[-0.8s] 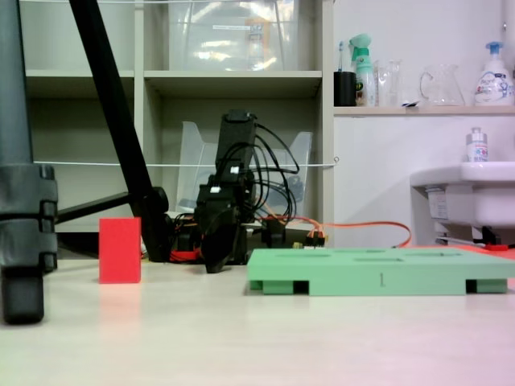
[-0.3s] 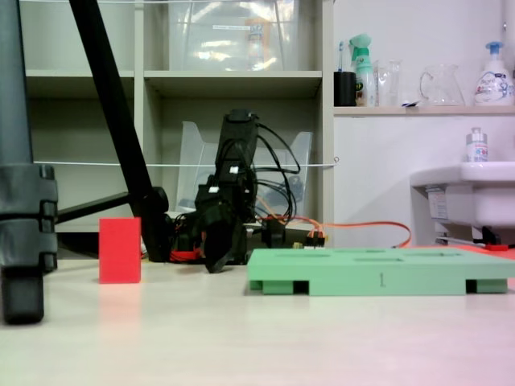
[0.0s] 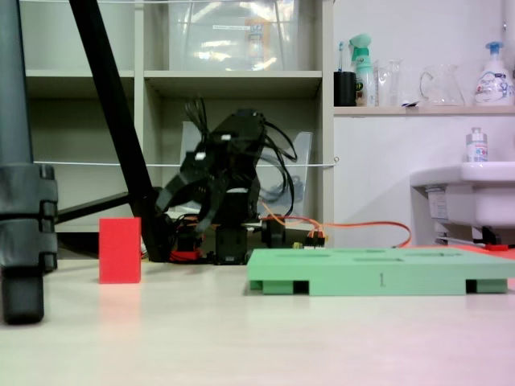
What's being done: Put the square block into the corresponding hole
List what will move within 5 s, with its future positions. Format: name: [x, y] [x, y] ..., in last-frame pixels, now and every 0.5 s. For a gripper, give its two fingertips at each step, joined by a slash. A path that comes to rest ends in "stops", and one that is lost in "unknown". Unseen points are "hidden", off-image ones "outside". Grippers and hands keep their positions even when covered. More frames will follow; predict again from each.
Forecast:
red square block: [120, 250] [120, 250] [120, 250] [120, 250] [130, 247] [142, 243] [213, 192] [318, 176] [365, 204] [378, 225] [379, 236]
gripper: [162, 218]/[189, 232] [130, 135]/[164, 145] [93, 197]/[148, 202] [91, 239]/[147, 239] [114, 258]/[152, 258] [120, 248]/[155, 248] [188, 176]/[218, 174] [303, 175]/[335, 167] [351, 200]/[384, 192] [360, 225]/[394, 217] [364, 237]/[398, 230]

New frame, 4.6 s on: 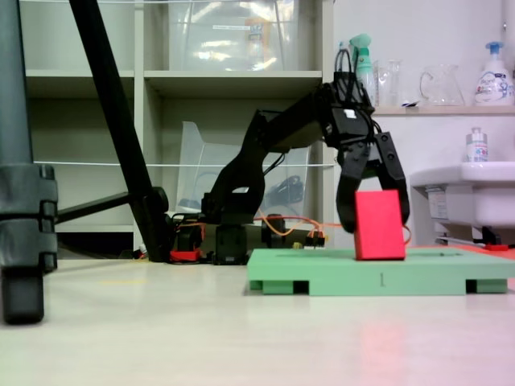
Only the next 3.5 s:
red square block: [380, 228] [379, 238] [378, 248] stops
gripper: [362, 226]/[396, 218] [364, 242]/[398, 234] [337, 253]/[395, 241] [248, 97]/[299, 95] [130, 71]/[175, 84] [163, 161]/[174, 193] [203, 245]/[211, 270] [203, 247]/[211, 272]

